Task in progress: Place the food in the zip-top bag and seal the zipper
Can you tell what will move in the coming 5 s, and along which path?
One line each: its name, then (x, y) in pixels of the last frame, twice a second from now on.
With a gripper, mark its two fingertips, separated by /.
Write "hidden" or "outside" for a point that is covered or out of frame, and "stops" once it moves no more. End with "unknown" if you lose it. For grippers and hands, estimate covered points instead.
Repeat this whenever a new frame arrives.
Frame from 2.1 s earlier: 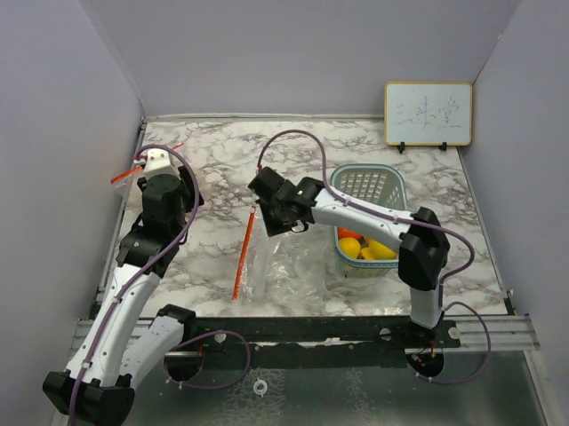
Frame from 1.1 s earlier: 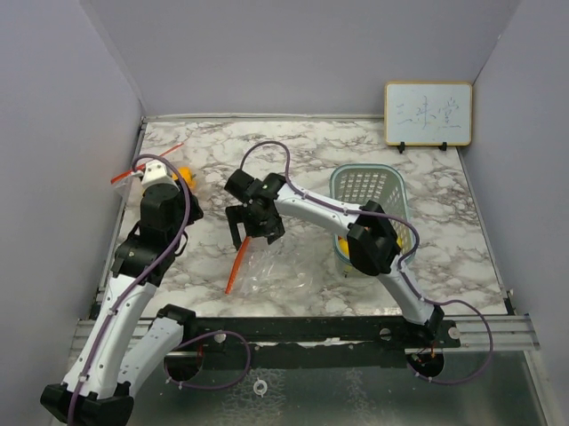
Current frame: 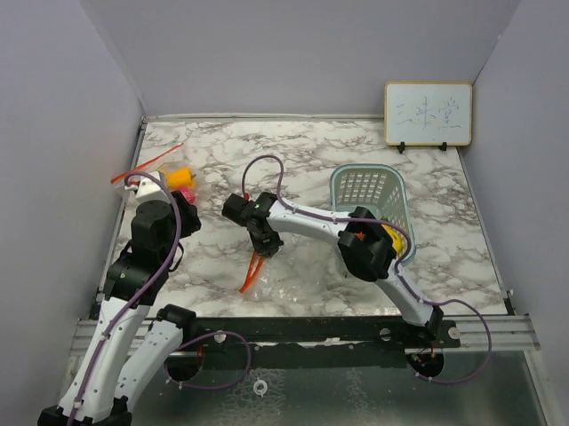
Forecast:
clear zip-top bag with orange zipper: (284, 266) (277, 228) (268, 216) (268, 203) (270, 195) (271, 188) (271, 184) (266, 188) (258, 195) (216, 173) (226, 177)
robot's left gripper: (181, 211)/(195, 207) (204, 207)/(216, 206) (233, 192)/(244, 194) (237, 194)/(245, 196) (244, 197)/(249, 198) (241, 194)/(251, 196) (236, 184)/(250, 187) (248, 183)/(248, 183) (209, 176)/(209, 176) (211, 164)/(211, 164) (222, 171)/(222, 171)
robot's right gripper: (269, 255)/(271, 255) (263, 214)/(264, 213) (252, 197)/(254, 197) (256, 186)/(258, 186) (258, 179)/(259, 179) (262, 172)/(264, 172) (265, 170)/(267, 170) (265, 175)/(267, 174) (297, 166)/(300, 166) (262, 148)/(276, 146) (237, 155)/(252, 152)

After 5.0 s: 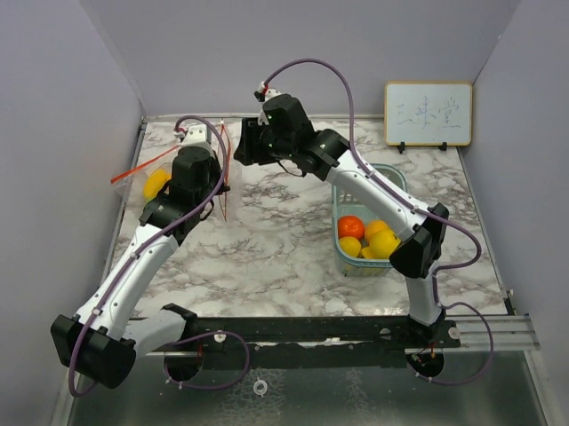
clear zip-top bag with orange zipper: (227, 178) (236, 183) (243, 189) (249, 196) (248, 194) (244, 187) (256, 190) (258, 191) (258, 191) (258, 182) (264, 184)
round yellow apple: (385, 244) (385, 244) (385, 244) (385, 244) (385, 244) (385, 244) (385, 244) (385, 244) (379, 239) (340, 166) (287, 159)
robot's left gripper: (222, 172)/(222, 172) (227, 173)/(227, 173) (221, 172)/(221, 172) (203, 169)/(203, 169) (219, 175)/(219, 175) (221, 166)/(221, 166) (240, 175)/(240, 175) (246, 176)/(246, 176) (247, 177)/(247, 177) (249, 169)/(249, 169) (260, 171)/(260, 171)
robot's right gripper: (237, 154)/(251, 152) (228, 156)/(242, 154) (257, 176)/(270, 174) (271, 192)/(286, 188) (251, 176)/(278, 168) (290, 150)/(320, 150) (338, 201)/(373, 199) (364, 232)/(401, 233) (369, 242)/(393, 241) (325, 166)/(349, 168) (267, 153)/(277, 157)

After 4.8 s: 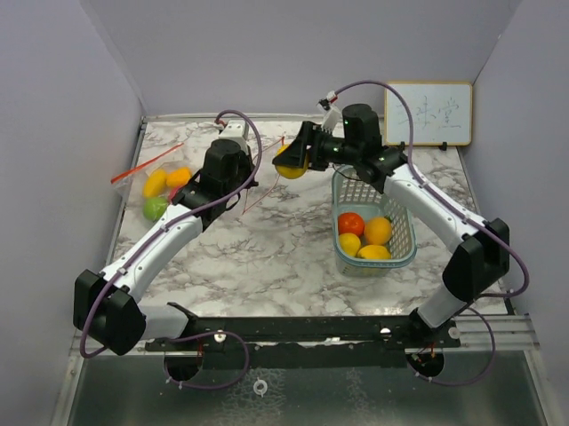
clear zip-top bag with orange zipper: (261, 181) (267, 186) (270, 189) (266, 187) (265, 186) (265, 186) (264, 185) (263, 185) (263, 185) (262, 188) (262, 191)
round yellow apple: (291, 162) (282, 155) (279, 169) (260, 197) (255, 207) (255, 207) (254, 205) (254, 205) (254, 206) (251, 208) (249, 211)
orange fruit: (378, 231) (378, 231) (378, 231) (378, 231) (378, 231) (373, 230) (363, 192) (310, 159) (274, 148) (272, 162) (275, 175)
red-orange tomato: (350, 225) (350, 225) (350, 225) (350, 225) (350, 225) (349, 210) stops
robot's right gripper: (277, 160)/(292, 163) (268, 154)/(280, 158) (262, 169)/(287, 169) (285, 163)/(317, 161) (350, 220)/(384, 223) (360, 234)/(390, 235) (355, 214)/(379, 214) (306, 154)/(325, 154) (260, 157)/(271, 161) (267, 179)/(284, 180) (265, 168)/(294, 165)

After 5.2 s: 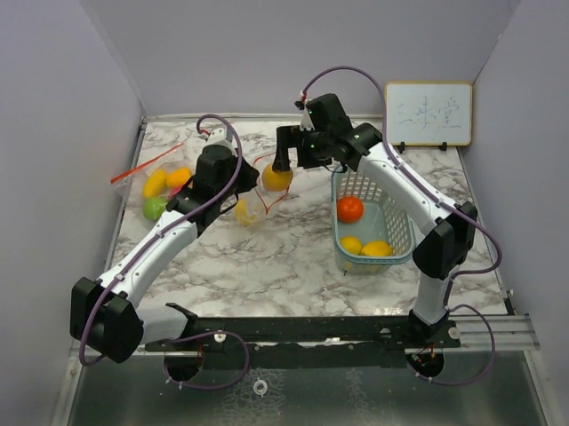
teal plastic basket: (373, 217) (373, 217) (373, 217) (373, 217) (373, 217) (367, 214) (359, 212) stops
round yellow apple: (249, 211) (249, 207) (260, 197) (269, 197) (269, 196) (269, 195) (268, 194) (268, 193) (268, 193) (265, 190) (263, 189)
orange fruit: (276, 177) (270, 181) (264, 204) (272, 207) (271, 205) (270, 204) (269, 203) (269, 203) (269, 203) (264, 211) (259, 211)
red-orange tomato: (349, 209) (349, 209) (349, 209) (349, 209) (349, 209) (351, 207) (348, 206) (323, 186) (273, 151) (265, 194) (266, 205)
yellow bell pepper: (376, 250) (376, 250) (376, 250) (376, 250) (376, 250) (372, 245) (364, 244) stops
yellow pear: (350, 246) (350, 246) (350, 246) (350, 246) (350, 246) (344, 240) (336, 237) stops
robot's left gripper: (257, 171)/(257, 171) (257, 167)/(257, 167) (257, 158)/(257, 158) (245, 173)/(245, 173) (250, 170)/(250, 170) stops
robot's right gripper: (275, 167)/(305, 163) (278, 168)/(296, 167) (285, 178)/(302, 176) (297, 174)/(323, 166) (345, 182)/(376, 185) (339, 204)/(370, 209) (343, 199)/(359, 202) (348, 182)/(367, 185) (279, 141)/(292, 137) (270, 169)/(284, 169) (298, 159)/(328, 159)

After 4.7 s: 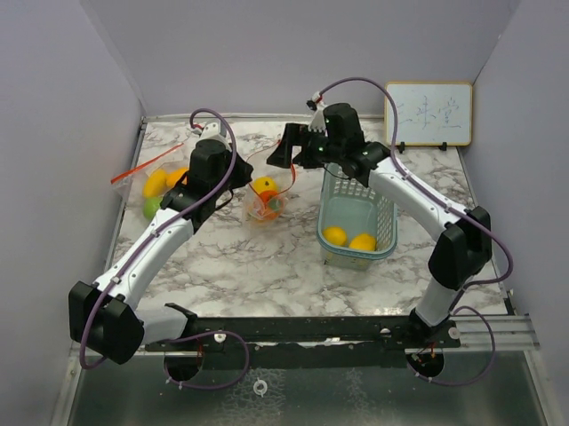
yellow bell pepper: (363, 244) (363, 244) (364, 244) (363, 243) (330, 183) (288, 144) (275, 158) (266, 174) (266, 178) stops
yellow pear: (334, 237) (334, 237) (338, 237) (339, 235) (340, 219) (342, 209) (341, 214) (340, 217) (341, 218) (338, 218) (338, 212)
robot's right gripper: (269, 161)/(293, 161) (330, 189)/(364, 189) (343, 239)/(376, 238) (352, 259)/(373, 258) (327, 177)/(351, 176) (271, 150)/(284, 151) (268, 172)/(283, 174) (262, 165)/(290, 163) (335, 188)/(368, 190) (328, 215)/(357, 216) (342, 216)/(349, 216)

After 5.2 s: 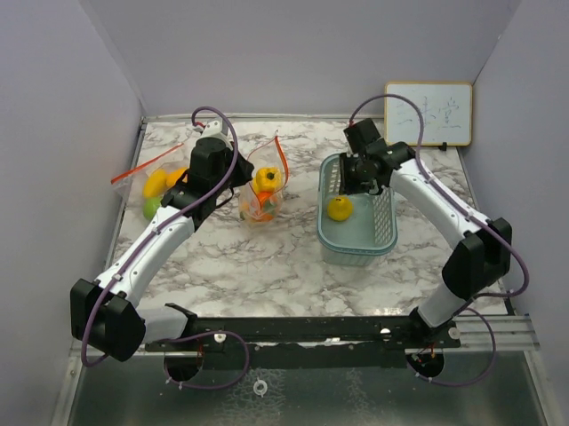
round yellow apple: (260, 190) (260, 190) (258, 190) (258, 190) (258, 190) (259, 190) (254, 191) (250, 195) (246, 200) stops
orange fruit: (254, 210) (254, 210) (254, 210) (253, 210) (253, 210) (253, 210) (250, 210) (246, 210) (242, 211) stops
red-orange tomato: (263, 206) (263, 206) (263, 207) (263, 207) (263, 207) (262, 207) (261, 207) (257, 211) (253, 214) stops
yellow bell pepper: (268, 178) (268, 178) (267, 179) (267, 180) (267, 180) (267, 181) (266, 183) (267, 186) (269, 190) stops
yellow pear: (339, 209) (337, 209) (335, 207) (324, 200) (297, 186) (270, 172) (260, 179) (257, 187) (254, 194) stops
robot's right gripper: (341, 193)/(348, 192) (331, 207)/(359, 204) (326, 201)/(346, 199) (334, 200)/(344, 199) (317, 142)/(327, 140) (267, 154)/(273, 155) (248, 170)/(257, 170) (247, 179)/(274, 177) (257, 132)/(291, 135) (266, 151)/(296, 157) (279, 162)/(282, 162)

